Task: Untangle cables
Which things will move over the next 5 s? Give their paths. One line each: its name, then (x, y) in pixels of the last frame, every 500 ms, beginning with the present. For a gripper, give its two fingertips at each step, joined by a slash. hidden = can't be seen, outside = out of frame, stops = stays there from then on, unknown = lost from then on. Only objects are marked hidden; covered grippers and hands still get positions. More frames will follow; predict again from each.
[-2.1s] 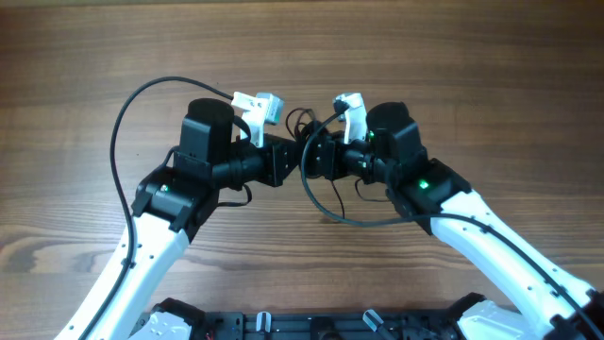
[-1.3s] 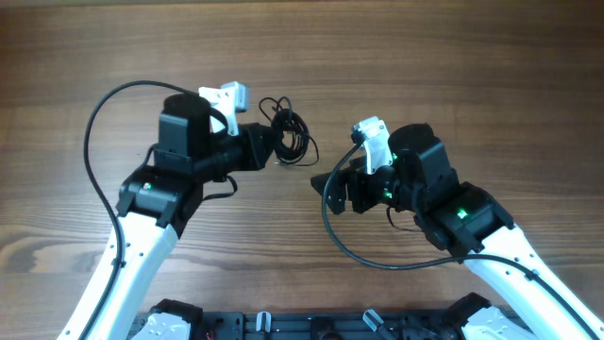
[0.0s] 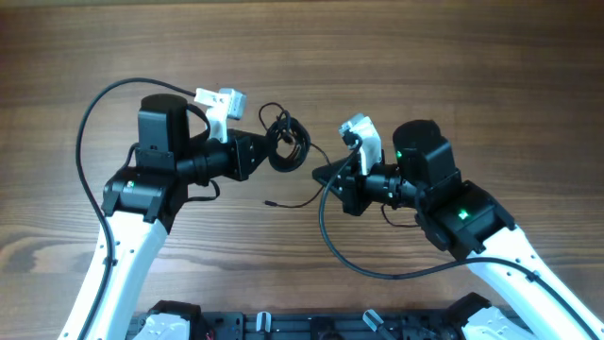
tangled black cable bundle: (290, 146) (281, 153) (277, 152) (279, 154) (284, 157) (286, 152) (287, 147) (291, 145) (296, 145) (292, 146) (296, 157)
robot's left gripper: (271, 142)/(271, 142) (261, 151)/(261, 151) (248, 149)/(248, 149) (259, 155)/(259, 155) (261, 161)/(261, 161) (263, 156)/(264, 156) (286, 152)/(286, 152) (273, 145)/(274, 145) (296, 144)/(297, 144) (288, 137)/(288, 137) (290, 149)/(291, 149)
robot's right gripper: (315, 173)/(315, 173) (323, 151)/(323, 150) (323, 147)/(324, 147) (327, 135)/(327, 135) (333, 130)/(334, 130) (311, 137)/(311, 137) (288, 151)/(288, 151) (290, 153)/(290, 153) (291, 148)/(293, 148) (285, 148)/(320, 149) (307, 174)/(347, 157)

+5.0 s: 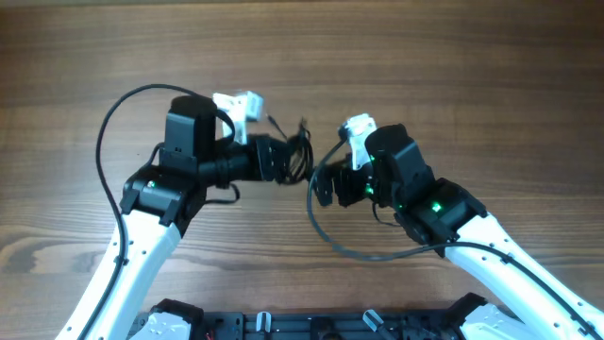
tangled black cable bundle: (296, 157) (295, 171) (294, 171) (302, 177) (304, 177) (306, 167) (311, 162) (305, 162) (300, 159) stops
robot's left gripper: (290, 149)/(291, 149) (291, 169)/(291, 169) (294, 170)/(294, 170) (306, 175)/(306, 175) (296, 146)/(305, 156) (253, 155)/(285, 150) (284, 157)/(318, 161) (301, 157)/(302, 157) (289, 150)/(289, 150) (285, 150)/(286, 149) (278, 149)/(279, 149)
robot's right gripper: (307, 174)/(347, 157) (312, 198)/(336, 154) (305, 193)/(323, 143) (306, 183)/(310, 166) (303, 173)/(303, 172) (322, 144)/(323, 144) (316, 149)/(317, 149) (307, 153)/(327, 153) (294, 190)/(321, 166) (315, 166)/(315, 166) (316, 174)/(316, 174)

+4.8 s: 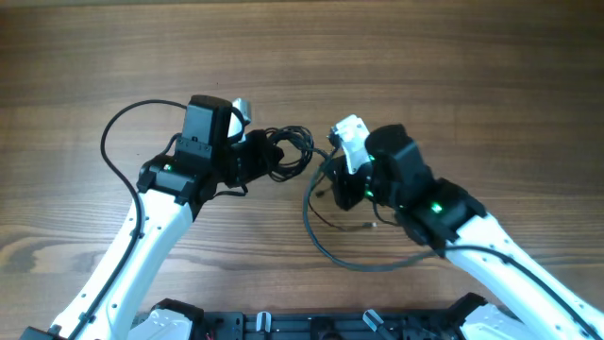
tangled black cable bundle: (293, 161) (301, 162) (296, 159) (294, 154) (303, 156) (308, 155) (318, 156) (307, 154) (290, 150) (312, 163) (317, 173)
robot's left gripper: (278, 152)/(279, 152) (284, 148)/(285, 148) (281, 148)/(281, 148) (281, 141)/(281, 141) (295, 148)/(295, 148) (304, 146)/(304, 146) (320, 152)/(320, 152) (320, 141)/(320, 141) (289, 137)/(289, 137) (308, 163)/(308, 163) (312, 171)/(312, 171)
robot's right gripper: (322, 167)/(323, 166) (298, 171)/(298, 171) (296, 152)/(296, 152) (306, 157)/(306, 157) (298, 155)/(298, 155) (304, 150)/(304, 150) (311, 149)/(311, 149) (306, 138)/(332, 142) (311, 148)/(333, 141) (318, 172)/(339, 140) (319, 164)/(321, 156)

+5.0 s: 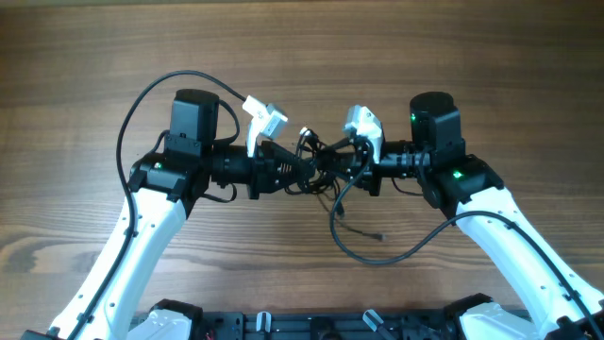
tangled black cable bundle: (317, 173) (314, 178) (313, 182) (313, 184) (307, 180) (292, 171) (287, 162) (322, 156) (356, 150) (313, 181) (285, 199)
robot's left gripper: (312, 171)/(312, 171) (304, 156)/(312, 174) (289, 140)/(301, 158) (288, 148)/(300, 164) (287, 157)/(295, 165) (295, 168)/(295, 168) (281, 150)/(281, 150) (295, 147)/(295, 147) (224, 133)/(224, 133) (196, 142)/(215, 132) (220, 148)/(251, 139)
robot's right gripper: (319, 164)/(321, 156) (324, 167)/(324, 166) (323, 171)/(323, 169) (322, 169)/(322, 168) (322, 169)/(322, 168) (320, 179)/(325, 157) (306, 164)/(322, 145) (291, 160)/(297, 162) (359, 150)/(359, 150) (333, 147)/(343, 135) (360, 141)/(397, 151)

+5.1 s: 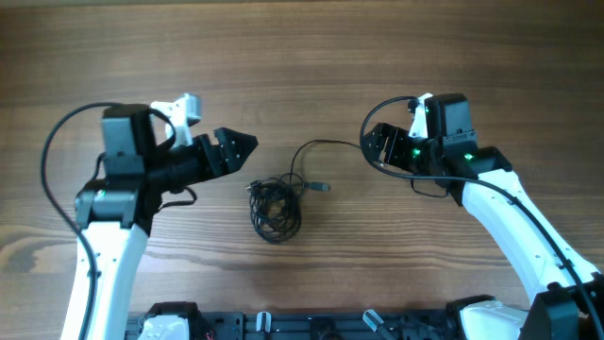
tangled black cable bundle: (281, 201) (281, 204) (280, 208) (310, 200) (308, 191) (307, 191) (306, 192) (304, 190) (301, 183) (299, 176) (295, 165)
robot's left gripper: (227, 150)/(254, 141) (252, 204)/(278, 188) (256, 229)/(275, 221) (296, 206)/(296, 206) (291, 176)/(291, 176) (281, 178)/(298, 176) (288, 195)/(292, 194) (283, 186)/(284, 186) (277, 166)/(278, 166) (277, 169)/(278, 169) (294, 163)/(295, 163)
robot's right gripper: (364, 141)/(400, 153) (366, 142)/(403, 157) (366, 143)/(403, 157) (363, 146)/(400, 157) (360, 149)/(397, 158) (354, 154)/(390, 158) (354, 156)/(390, 160) (334, 157)/(369, 156) (280, 159)/(304, 168) (294, 132)/(312, 150) (301, 130)/(314, 152)

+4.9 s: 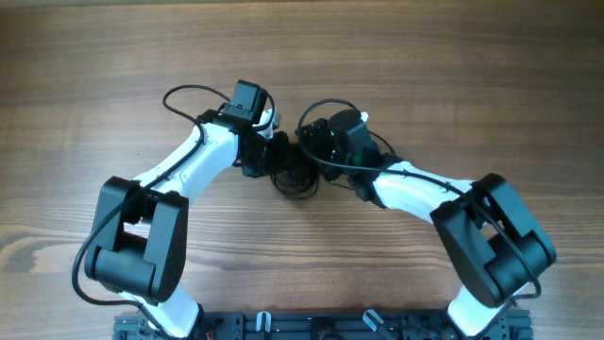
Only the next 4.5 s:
tangled black cable bundle: (296, 171) (288, 139) (263, 150) (254, 152) (252, 151) (249, 153) (250, 137) (258, 144) (265, 145) (272, 148)
robot's left gripper: (290, 166)/(291, 166) (282, 143)/(283, 143) (263, 131)/(263, 131) (221, 139)/(248, 124) (219, 147)/(239, 144) (234, 161)/(234, 161) (247, 115)/(248, 115) (258, 119)/(258, 119) (268, 127)/(268, 127) (290, 115)/(290, 115)
robot's right gripper: (298, 131)/(313, 154) (362, 107)/(368, 128) (398, 105)/(413, 130) (396, 127)/(421, 144) (358, 141)/(386, 150) (352, 140)/(385, 152) (320, 165)/(328, 164) (295, 173)/(302, 171) (275, 162)/(287, 159) (301, 160)/(309, 164)

